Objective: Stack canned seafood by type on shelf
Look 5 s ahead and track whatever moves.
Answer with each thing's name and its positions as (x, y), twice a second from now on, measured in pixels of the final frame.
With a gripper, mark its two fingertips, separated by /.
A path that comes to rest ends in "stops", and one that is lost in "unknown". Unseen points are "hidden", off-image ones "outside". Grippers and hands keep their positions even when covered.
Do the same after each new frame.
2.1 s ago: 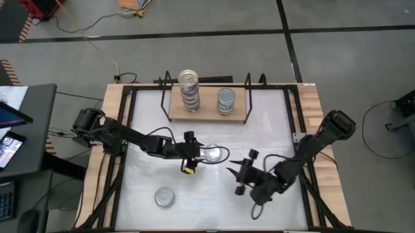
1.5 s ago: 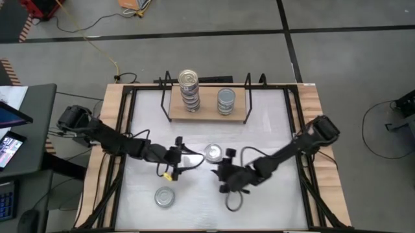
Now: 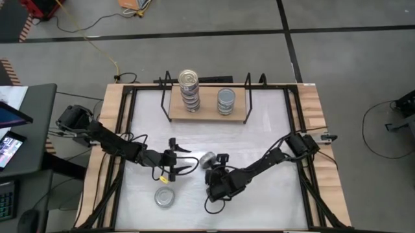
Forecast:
silver seafood can: (208, 161) (202, 159) (198, 157) (199, 156) (207, 168) (202, 170) (202, 165) hidden hidden hidden hidden
robot's left gripper: (192, 152)/(192, 166) (190, 155)/(190, 168) (190, 152)/(190, 165) (189, 150)/(190, 163) (189, 150)/(190, 163) (189, 160)/(187, 172) (189, 160)/(187, 172) (181, 151)/(183, 163) (172, 151)/(174, 163) (170, 151)/(172, 164) (170, 155)/(171, 168)
robot's right gripper: (212, 165)/(212, 164) (209, 172)/(210, 166) (200, 169)/(200, 162) (202, 165)/(202, 164) (208, 172)/(208, 171) (210, 170)/(210, 169) (209, 178)/(209, 170) (210, 172)/(205, 161) (207, 167)/(200, 156) (198, 170)/(190, 162) (210, 161)/(199, 155)

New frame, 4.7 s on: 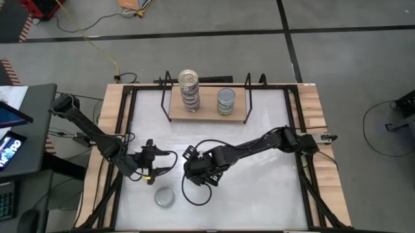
silver seafood can: hidden hidden hidden hidden hidden (213, 162) (219, 106) (221, 89) (225, 89) (226, 94) (227, 94)
robot's left gripper: (171, 155)/(172, 167) (170, 156)/(171, 168) (170, 156)/(171, 169) (169, 156)/(170, 169) (169, 156)/(170, 169) (169, 155)/(170, 167) (174, 154)/(175, 168) (180, 161)/(180, 175) stops
robot's right gripper: (201, 169)/(191, 161) (207, 158)/(197, 154) (209, 147)/(198, 142) (208, 148)/(197, 143) (203, 161)/(196, 157) (207, 154)/(203, 149) (222, 108)/(223, 101) (224, 88)/(226, 83) (227, 89)/(228, 85) (227, 94)/(229, 91) (230, 91)/(231, 89)

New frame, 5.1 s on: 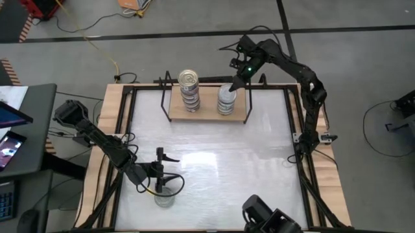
silver seafood can: (165, 197) (165, 197) (165, 197) (165, 197) (165, 197) (165, 197) (188, 173) (197, 159) (197, 158) (197, 158) (200, 155)
robot's left gripper: (180, 162)/(179, 176) (180, 162)/(179, 176) (180, 165)/(179, 178) (180, 165)/(178, 179) (180, 175)/(176, 189) (168, 183)/(163, 196) (191, 164)/(190, 176) (192, 158)/(193, 172) (183, 157)/(184, 171) (181, 153)/(183, 166) (175, 146)/(180, 158)
robot's right gripper: (230, 92)/(232, 90) (229, 92)/(233, 89) (229, 91)/(234, 89) (238, 92)/(241, 89) (218, 125)/(220, 115) (218, 151)/(218, 140) (219, 153)/(219, 142) (222, 158)/(222, 148) (200, 175)/(199, 165) (200, 167)/(199, 162) (205, 162)/(205, 161)

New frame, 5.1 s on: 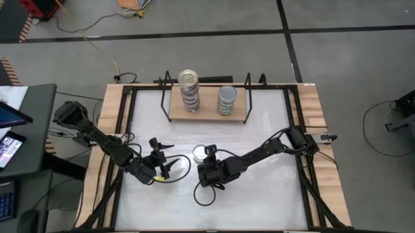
silver seafood can: (201, 154) (203, 158) (205, 169) (201, 174) (199, 176) (198, 175) hidden hidden hidden hidden hidden
robot's left gripper: (175, 146)/(180, 158) (176, 146)/(180, 158) (176, 146)/(180, 159) (186, 161)/(186, 174) (194, 160)/(195, 172) (197, 163)/(198, 176) (188, 163)/(188, 176) (184, 163)/(184, 176) (174, 159)/(175, 173) (169, 156)/(169, 170) (171, 163)/(169, 177)
robot's right gripper: (206, 163)/(205, 162) (207, 168)/(206, 167) (207, 171)/(207, 170) (208, 176)/(206, 169) (203, 184)/(199, 173) (201, 183)/(194, 173) (203, 182)/(195, 172) (209, 178)/(201, 170) (208, 174)/(198, 169) (205, 165)/(195, 162) (207, 163)/(197, 162)

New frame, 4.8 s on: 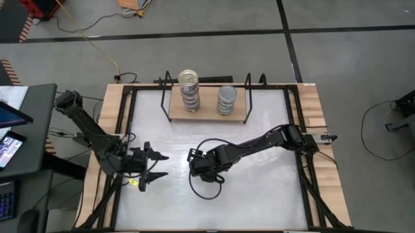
silver seafood can: hidden (200, 169) (199, 165) (200, 155) (201, 154) (201, 154) (201, 154) (201, 153) (201, 154) (206, 142) (213, 122)
robot's right gripper: (209, 162)/(199, 159) (207, 171)/(197, 170) (206, 172)/(196, 173) (197, 166)/(187, 166) (203, 161)/(194, 156) (203, 160)/(195, 156) (205, 155)/(199, 145) (207, 156)/(198, 144) (203, 156)/(199, 150) (217, 154)/(215, 149) (219, 131)/(217, 126)

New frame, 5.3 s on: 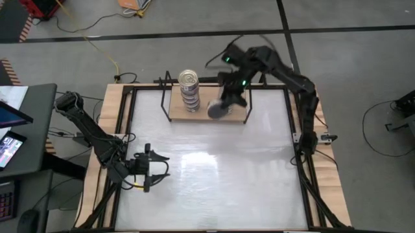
silver seafood can: (218, 109) (228, 90) stops
robot's left gripper: (170, 160)/(170, 174) (172, 152)/(175, 166) (171, 146)/(175, 160) (169, 143)/(172, 157) (170, 141)/(173, 155) (170, 140)/(174, 154) (169, 139)/(174, 152) (169, 139)/(174, 153) (169, 144)/(171, 158) (164, 137)/(167, 152) (161, 130)/(162, 145)
robot's right gripper: (221, 110)/(220, 105) (230, 89)/(230, 87) (234, 90)/(234, 89) (233, 88)/(235, 86) (231, 86)/(234, 84) (231, 78)/(234, 74) (241, 94)/(244, 86) (240, 96)/(243, 88) (244, 92)/(247, 82) (245, 111)/(250, 101) (241, 124)/(247, 112)

